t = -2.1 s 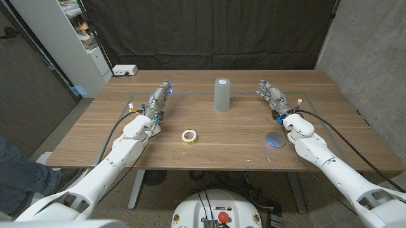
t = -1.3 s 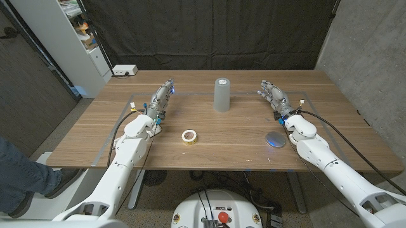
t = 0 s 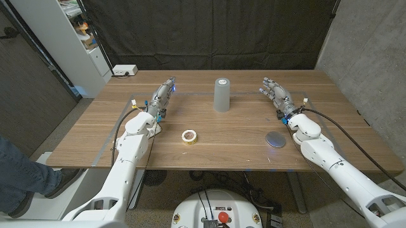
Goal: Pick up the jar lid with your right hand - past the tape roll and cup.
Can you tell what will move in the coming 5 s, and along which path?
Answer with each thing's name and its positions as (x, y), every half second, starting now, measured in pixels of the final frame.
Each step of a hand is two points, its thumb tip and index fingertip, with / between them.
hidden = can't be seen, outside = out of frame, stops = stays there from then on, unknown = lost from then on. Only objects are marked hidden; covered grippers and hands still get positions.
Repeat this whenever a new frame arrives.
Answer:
right robot hand: (259, 90)/(265, 79) (260, 89)/(265, 77) (261, 89)/(265, 77) (262, 88)/(266, 76) (264, 87)/(268, 75) (265, 87)/(269, 75) (267, 86)/(271, 74) (269, 86)/(273, 74) (272, 87)/(275, 75) (275, 88)/(277, 76) (279, 88)/(280, 77)

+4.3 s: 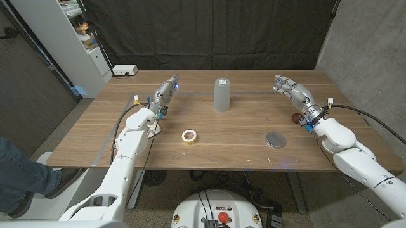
right robot hand: (273, 88)/(276, 76) (277, 88)/(279, 76) (281, 89)/(282, 77) (283, 89)/(284, 77) (284, 89)/(285, 78) (285, 90)/(285, 79) (282, 91)/(283, 79) (280, 92)/(280, 79) (279, 94)/(279, 80) (278, 96)/(278, 82) (277, 99)/(277, 84)

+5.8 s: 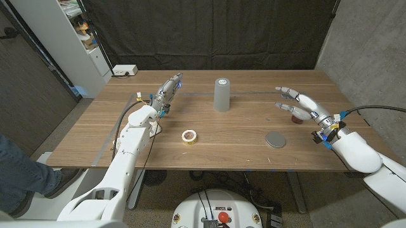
right robot hand: (276, 104)/(276, 88) (276, 108)/(275, 91) (274, 111)/(274, 93) (273, 113)/(271, 95) (273, 114)/(271, 97) (272, 117)/(269, 99) (270, 121)/(268, 101) (270, 124)/(267, 104) (269, 127)/(265, 106) (268, 130)/(264, 109) (267, 132)/(262, 111)

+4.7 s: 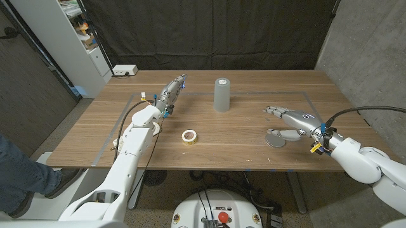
right robot hand: (268, 131)/(263, 110) (266, 132)/(261, 112) (266, 134)/(261, 114) (267, 136)/(260, 115) (267, 137)/(260, 116) (267, 139)/(259, 117) (267, 140)/(260, 119) (268, 142)/(260, 120) (268, 144)/(260, 122) stops

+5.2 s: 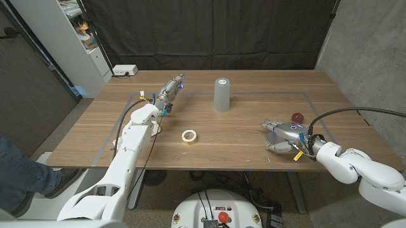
flat gray jar lid: (275, 139) (275, 139) (275, 139) (275, 139) (275, 139) (277, 137) (277, 135) (276, 134) (276, 133) (278, 130) (279, 124)
right robot hand: (268, 148)/(260, 125) (268, 148)/(261, 127) (270, 150)/(263, 130) (271, 151)/(264, 133) (272, 150)/(264, 134) (273, 146)/(266, 132) (272, 144)/(265, 131) (271, 143)/(264, 131) (271, 142)/(264, 131) (272, 139)/(266, 127) (273, 133)/(267, 122)

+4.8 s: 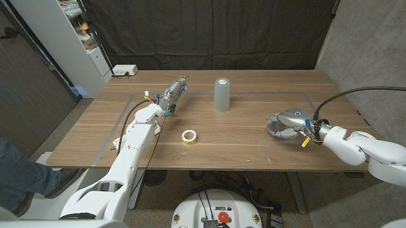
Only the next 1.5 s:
flat gray jar lid: (278, 125) (280, 123) (281, 119) (282, 112)
right robot hand: (273, 134)/(267, 123) (273, 131)/(268, 120) (275, 126)/(269, 115) (278, 120)/(271, 108)

